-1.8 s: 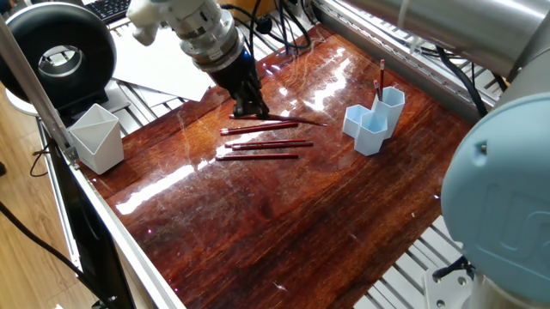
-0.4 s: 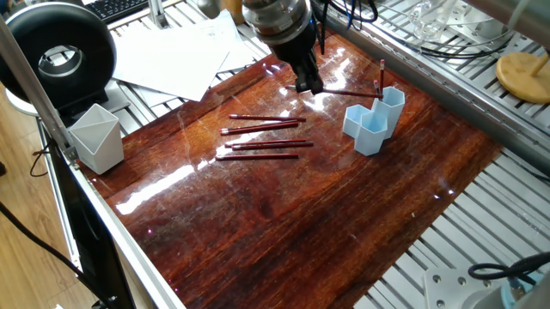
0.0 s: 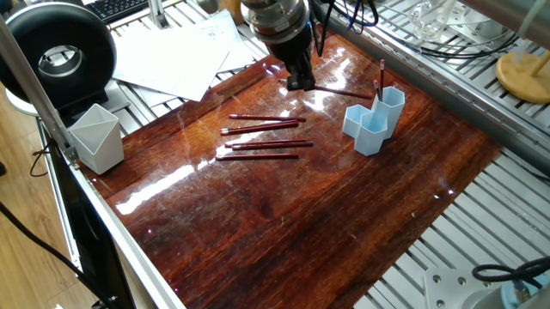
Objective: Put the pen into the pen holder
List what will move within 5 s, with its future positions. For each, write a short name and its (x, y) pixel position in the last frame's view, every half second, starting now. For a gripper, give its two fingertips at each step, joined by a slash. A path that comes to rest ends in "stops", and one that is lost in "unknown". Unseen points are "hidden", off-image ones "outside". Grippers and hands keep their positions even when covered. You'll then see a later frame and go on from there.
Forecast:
red pencil: (327, 89) (331, 86) (343, 67) (361, 61) (385, 57) (409, 54) (413, 42) (400, 40) (386, 46) (380, 53) (383, 58)
gripper: (310, 86)/(310, 85) (315, 83)/(315, 82) (331, 62)/(331, 61) (361, 62)/(361, 62) (388, 53)/(388, 52) (390, 52)/(390, 52) (397, 37)/(397, 37) (393, 38)/(393, 38) (381, 42)/(381, 42) (375, 47)/(375, 46) (378, 55)/(378, 54)

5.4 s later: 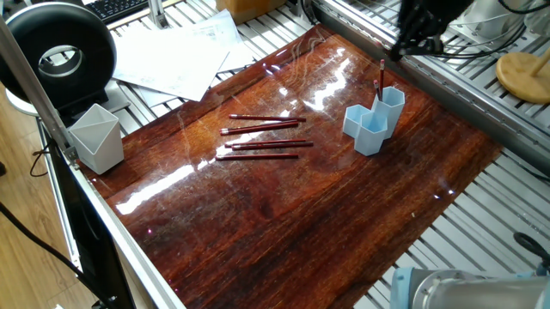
red pencil: (397, 62) (424, 54) (451, 47) (456, 45) (441, 49) (426, 52) (410, 55) (400, 57) (394, 59) (388, 63) (384, 69)
gripper: (393, 58)/(393, 58) (434, 47)/(434, 46) (450, 43)/(450, 42) (448, 44)/(448, 43) (440, 43)/(440, 42) (421, 46)/(421, 46) (408, 48)/(408, 47) (399, 49)/(399, 49) (392, 51)/(392, 51) (387, 54)/(387, 54) (382, 60)/(382, 59)

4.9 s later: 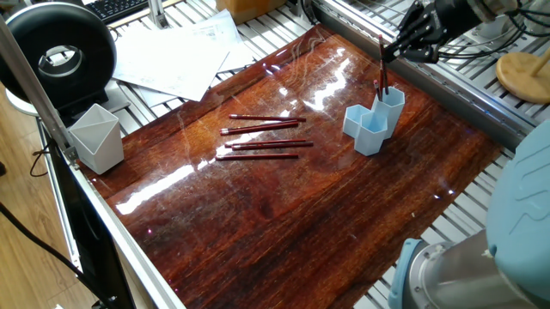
red pencil: (384, 68) (381, 74) (379, 77) (377, 80) (376, 82) (378, 85) (379, 90) (378, 96) (377, 102) stops
gripper: (383, 59)/(383, 58) (380, 63)/(380, 63) (378, 66)/(378, 66) (376, 69)/(375, 69) (373, 72)/(373, 72) (377, 78)/(376, 73) (384, 81)/(382, 71) (401, 81)/(399, 71) (417, 74)/(416, 68) (416, 82)/(416, 81) (433, 95)/(433, 95)

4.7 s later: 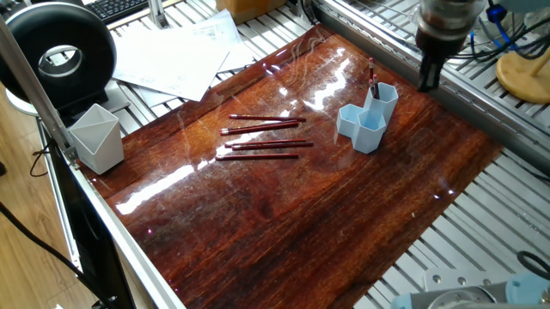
gripper: (421, 92)/(421, 91) (438, 96)/(438, 96) (440, 104)/(441, 99) (434, 112)/(435, 102) (388, 122)/(390, 113) (368, 127)/(370, 118) (352, 135)/(354, 122) (321, 140)/(323, 128) (302, 143)/(304, 131) (298, 145)/(299, 132) (272, 151)/(273, 139)

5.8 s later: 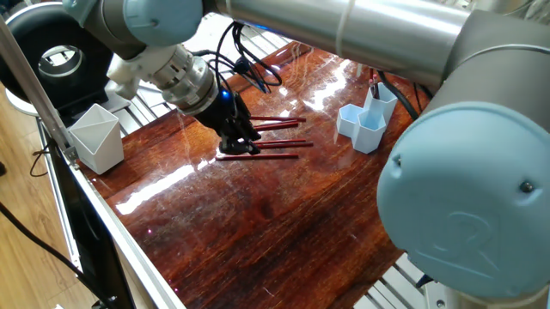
red pencil: (258, 157) (258, 157) (258, 157) (258, 157) (258, 157) (258, 157) (258, 157) (253, 156) (256, 141) (253, 136) (244, 144)
gripper: (257, 152)/(258, 138) (242, 153)/(242, 139) (230, 155)/(230, 142) (236, 154)/(235, 142) (241, 159)/(240, 147) (245, 161)/(243, 149) (245, 160)/(244, 150) (242, 155)/(242, 155) (244, 139)/(244, 139) (242, 131)/(242, 131) (229, 138)/(229, 138)

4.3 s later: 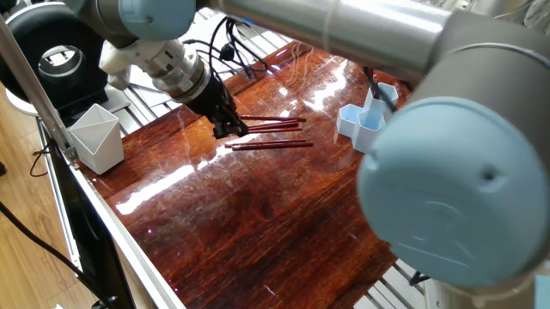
red pencil: (258, 131) (246, 143) (242, 144) (244, 144) (245, 143) (259, 131) (290, 110) (323, 102) (345, 95) (360, 81) (374, 68)
gripper: (244, 132)/(244, 132) (233, 138)/(233, 138) (228, 139)/(228, 138) (229, 139)/(229, 139) (232, 139)/(232, 138) (242, 127)/(242, 126) (283, 101)/(283, 101) (306, 99)/(306, 99) (338, 83)/(338, 83) (369, 61)/(369, 60) (355, 55)/(355, 54)

